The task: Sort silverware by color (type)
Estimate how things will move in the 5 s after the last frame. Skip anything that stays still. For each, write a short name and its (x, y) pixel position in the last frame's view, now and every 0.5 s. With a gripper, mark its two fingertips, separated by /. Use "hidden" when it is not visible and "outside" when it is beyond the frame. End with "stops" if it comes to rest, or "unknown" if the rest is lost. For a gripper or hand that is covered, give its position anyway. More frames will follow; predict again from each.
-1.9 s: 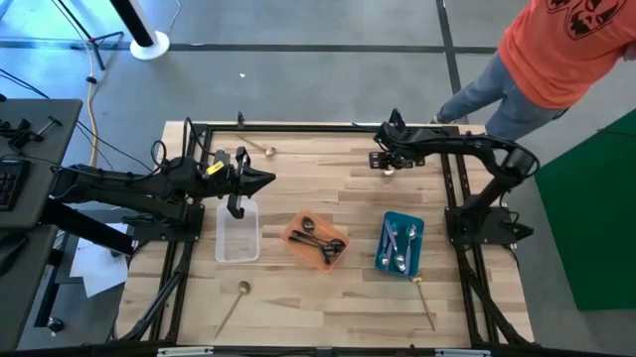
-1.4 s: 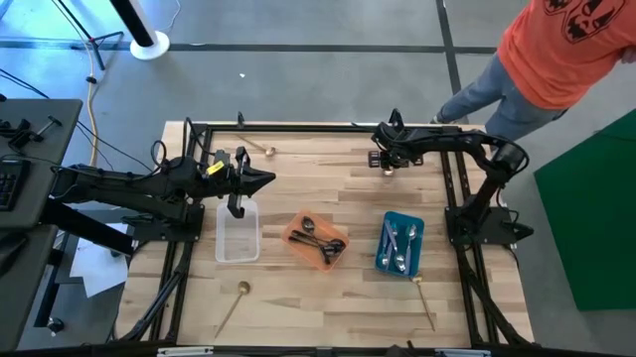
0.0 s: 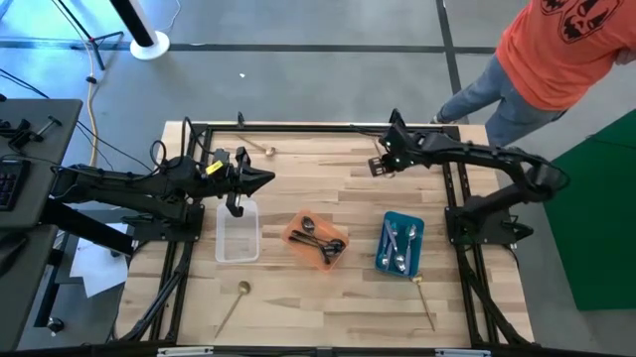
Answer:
gold spoon: (384, 160) (354, 171) (331, 177) (330, 180) (319, 184) (308, 188) (299, 190) (299, 190) (298, 187) (288, 186) (265, 190)
robot's left gripper: (275, 175)/(275, 175) (277, 177)/(277, 177) (276, 177)/(276, 177) (282, 177)/(282, 177) (290, 173)/(289, 181) (290, 175)/(288, 188) (301, 175)/(301, 189) (302, 178)/(302, 184) (302, 179)/(302, 180) (289, 172)/(289, 172) (250, 185)/(250, 186)
robot's right gripper: (384, 166)/(384, 166) (364, 183)/(364, 183) (331, 185)/(331, 185) (331, 186)/(331, 186) (310, 195)/(310, 195) (303, 194)/(303, 194) (303, 197)/(303, 197) (303, 197)/(303, 197) (303, 197)/(303, 196) (318, 193)/(322, 178) (336, 181)/(343, 166)

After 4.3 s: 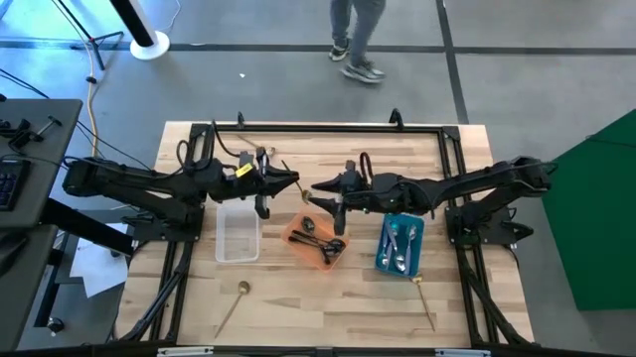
gold spoon: (297, 184) (274, 188) (251, 192) (242, 193) (242, 193) (249, 194) (230, 212) (234, 225) (231, 237) stops
robot's left gripper: (299, 175)/(299, 176) (262, 176)/(261, 177) (242, 182)/(242, 182) (244, 184)/(244, 185) (244, 185)/(244, 186) (251, 185)/(251, 185) (235, 202)/(235, 202) (237, 216)/(237, 217) (236, 225)/(237, 226) (241, 230)/(241, 230) (245, 231)/(245, 231)
robot's right gripper: (308, 197)/(310, 187) (335, 183)/(341, 167) (336, 179)/(344, 165) (336, 180)/(344, 166) (336, 180)/(344, 166) (338, 178)/(346, 164) (342, 182)/(351, 169) (344, 175)/(354, 163) stops

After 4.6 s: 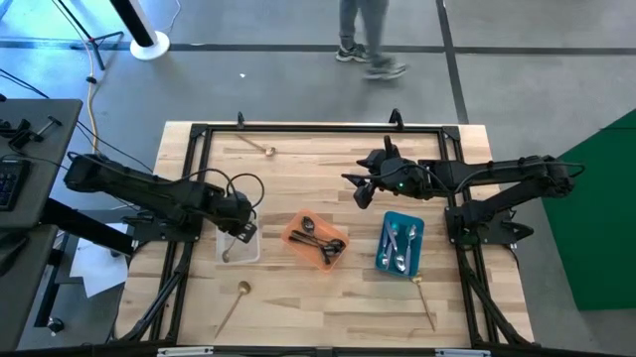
robot's left gripper: (241, 231)/(241, 231) (244, 231)/(244, 231) (242, 232)/(243, 233) (243, 230)/(246, 232) (243, 226)/(248, 230) (234, 226)/(240, 231) (254, 193)/(259, 198) (267, 149)/(268, 159) (274, 167)/(274, 177) stops
robot's right gripper: (347, 176)/(356, 163) (348, 177)/(357, 164) (349, 177)/(359, 165) (349, 177)/(359, 165) (349, 177)/(359, 165) (349, 177)/(359, 165) (349, 177)/(359, 165) (340, 186)/(347, 172) (338, 192)/(340, 176) stops

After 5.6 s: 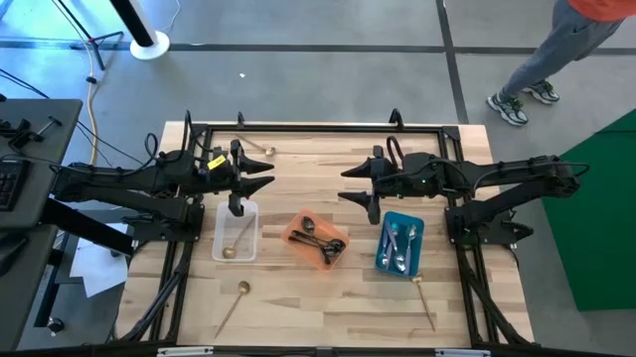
robot's left gripper: (274, 167)/(275, 177) (274, 167)/(275, 177) (274, 167)/(275, 177) (274, 162)/(275, 170) (260, 130)/(266, 131) (267, 151)/(273, 153) (270, 150)/(275, 153) (268, 151)/(273, 154) (270, 153)/(273, 155) (272, 151)/(272, 151) (269, 140)/(269, 140)

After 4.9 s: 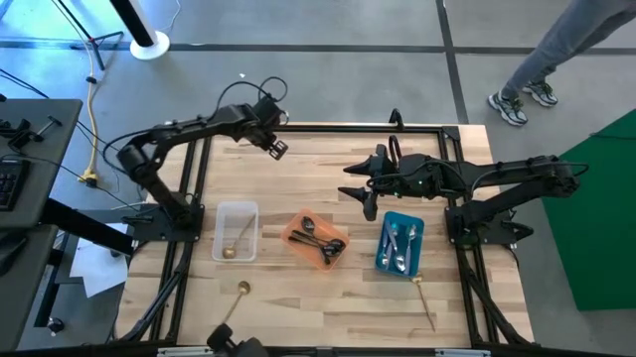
gold spoon: hidden hidden (274, 160) (274, 172) (276, 176) (274, 181) (251, 207) (225, 216) hidden hidden hidden
robot's left gripper: (270, 143)/(270, 143) (271, 139)/(271, 139) (271, 164)/(271, 164) (255, 189)/(255, 189) (265, 185)/(265, 185) (264, 188)/(264, 188) (243, 221)/(243, 221) (224, 228)/(224, 228) (234, 233)/(234, 233) (238, 236)/(238, 236) (242, 245)/(242, 245)
robot's right gripper: (339, 188)/(343, 171) (339, 188)/(343, 171) (339, 188)/(343, 172) (333, 191)/(338, 175) (330, 194)/(331, 176) (330, 194)/(331, 177) (331, 193)/(333, 176) (331, 186)/(336, 170) (332, 187)/(336, 170) stops

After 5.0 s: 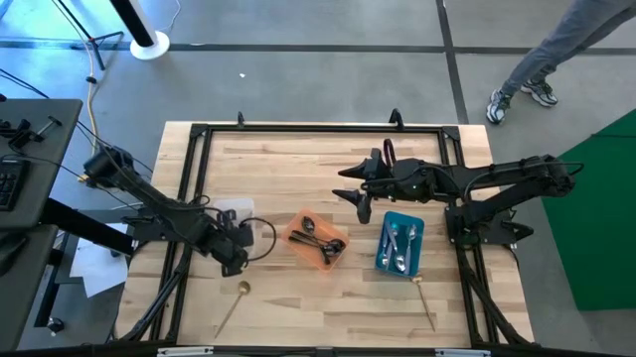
robot's left gripper: (242, 245)/(242, 245) (246, 249)/(246, 249) (248, 247)/(248, 247) (247, 248)/(248, 250) (247, 246)/(248, 253) (243, 238)/(244, 247) (269, 222)/(269, 232) (281, 183)/(281, 193) (295, 187)/(293, 195) stops

